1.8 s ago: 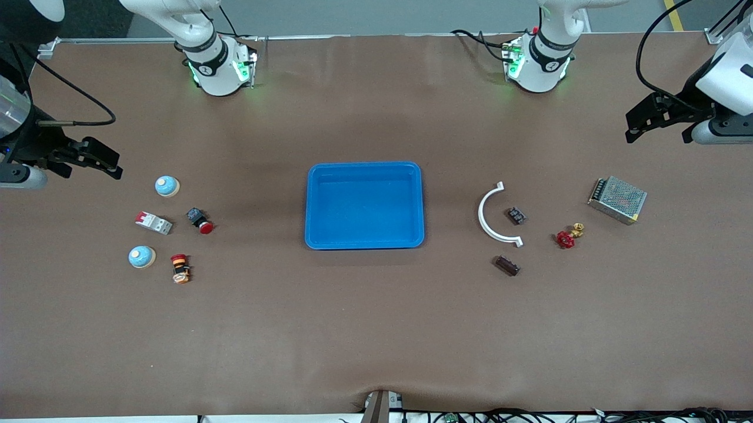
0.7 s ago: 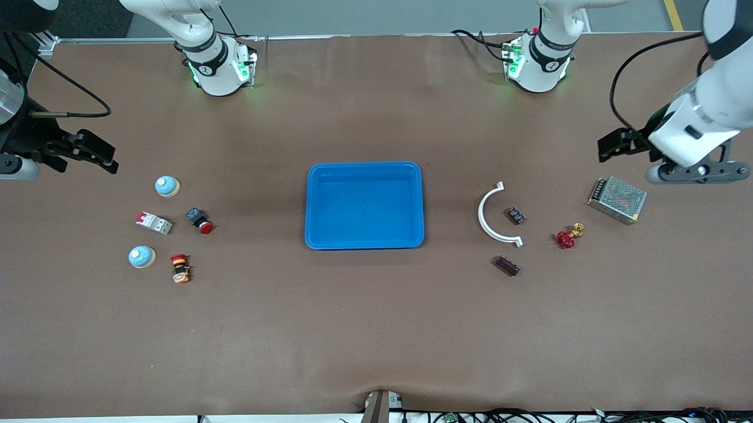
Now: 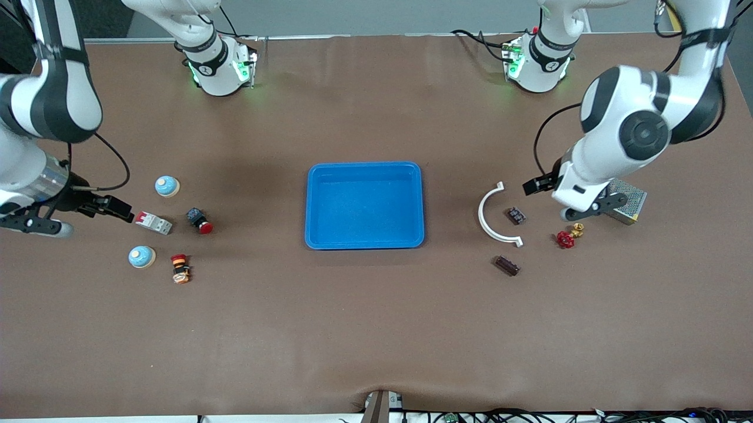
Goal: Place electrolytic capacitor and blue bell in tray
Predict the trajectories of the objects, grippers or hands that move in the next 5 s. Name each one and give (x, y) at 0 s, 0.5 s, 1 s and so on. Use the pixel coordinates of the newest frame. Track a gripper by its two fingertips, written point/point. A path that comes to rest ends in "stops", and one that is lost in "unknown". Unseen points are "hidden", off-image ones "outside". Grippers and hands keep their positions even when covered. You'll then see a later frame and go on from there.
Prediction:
blue bell: (141, 256) (141, 256) (141, 256) (141, 256) (141, 257) (152, 249) (234, 244) (278, 235) (317, 226) (325, 224) (329, 224)
robot's left gripper: (530, 191)/(564, 180) (503, 213)/(532, 200) (505, 217)/(528, 204) (502, 219)/(521, 207) (507, 216)/(516, 210) (509, 218)/(518, 211) (463, 211)/(471, 202) (422, 208)/(428, 198) (400, 205)/(404, 195) (395, 205)/(398, 196) (392, 213)/(400, 192)
robot's right gripper: (96, 215)/(130, 220) (112, 237)/(143, 242) (124, 250)/(154, 255) (124, 253)/(153, 257) (131, 255)/(151, 258) (145, 243)/(165, 251) (226, 237)/(240, 254) (288, 227)/(298, 245) (314, 213)/(324, 231) (323, 212)/(334, 229) (327, 216)/(338, 234)

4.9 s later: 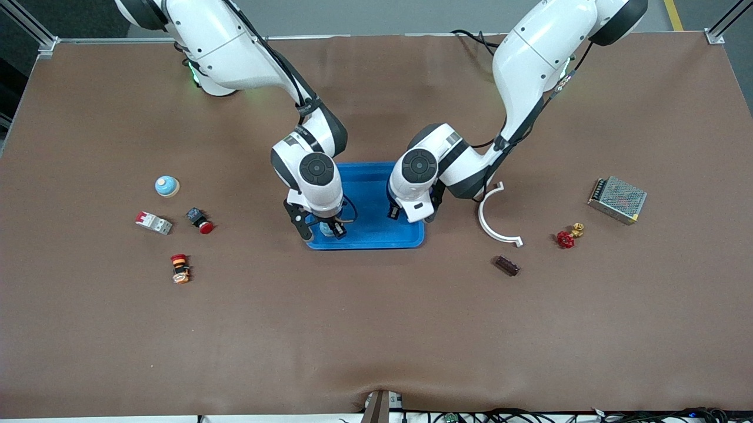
robot's left gripper: (392, 211)/(399, 192) (406, 226)/(416, 196) (453, 251)/(465, 221) (501, 274)/(512, 244) (498, 280)/(510, 255) (501, 274)/(507, 263) (489, 274)/(494, 265) (449, 260)/(453, 250) (408, 236)/(410, 226) (397, 223)/(398, 213) (396, 222)/(397, 212)
robot's right gripper: (327, 216)/(337, 233) (313, 207)/(333, 230) (248, 221)/(282, 229) (191, 246)/(226, 240) (172, 225)/(204, 223) (157, 196)/(189, 197) (150, 186)/(179, 190) (137, 184)/(165, 188) (145, 186)/(173, 190) (149, 186)/(175, 190) (156, 187)/(174, 191)

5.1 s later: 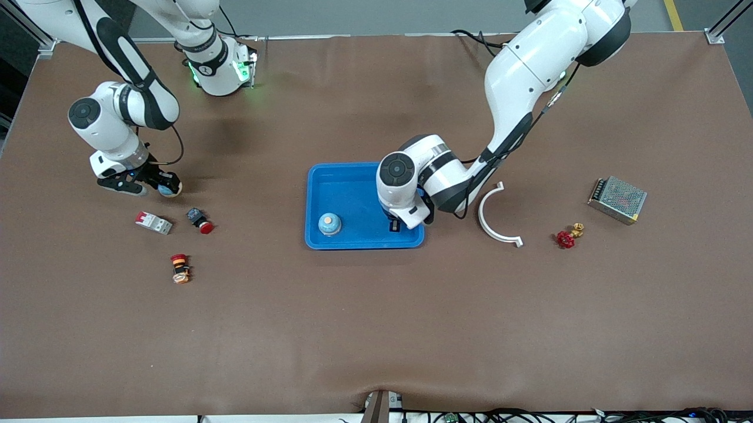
blue bell: (169, 186) (208, 176) (259, 173) (306, 177) (329, 182) (332, 187) stops
robot's left gripper: (395, 221)/(396, 212) (396, 223)/(397, 209) (403, 241)/(404, 211) (432, 261)/(439, 229) (476, 266)/(495, 236) (513, 262)/(542, 238) (550, 237)/(589, 218) (586, 207)/(632, 191) (622, 175)/(674, 167) (641, 164)/(693, 156) (648, 158)/(700, 151)
robot's right gripper: (157, 187)/(175, 191) (193, 175)/(210, 183) (248, 169)/(262, 181) (295, 172)/(308, 186) (317, 175)/(330, 189) (325, 178)/(339, 192) (325, 186)/(338, 199) (324, 185)/(339, 200) (305, 184)/(329, 201) (232, 210)/(263, 218) (162, 210)/(197, 210)

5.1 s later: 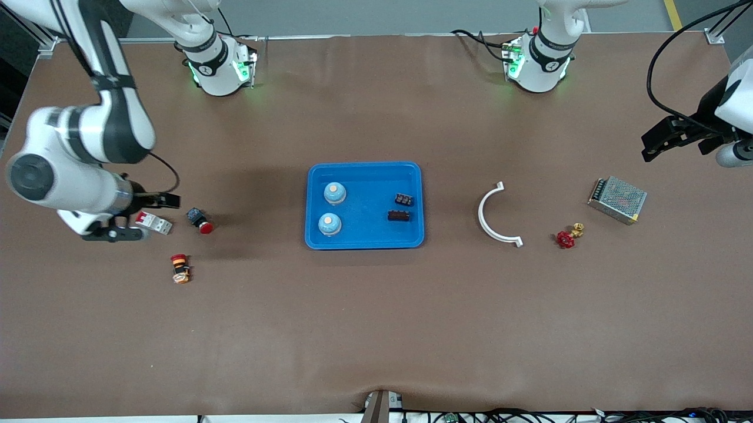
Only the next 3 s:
robot's left gripper: (647, 158)/(699, 151) (639, 156)/(690, 150) (638, 148)/(688, 143) (634, 146)/(685, 142) (630, 146)/(681, 142) stops
robot's right gripper: (141, 205)/(176, 205) (79, 176)/(120, 177) (42, 146)/(89, 151) (34, 137)/(83, 143) (26, 134)/(77, 139) (9, 133)/(63, 139) (13, 139)/(66, 145)

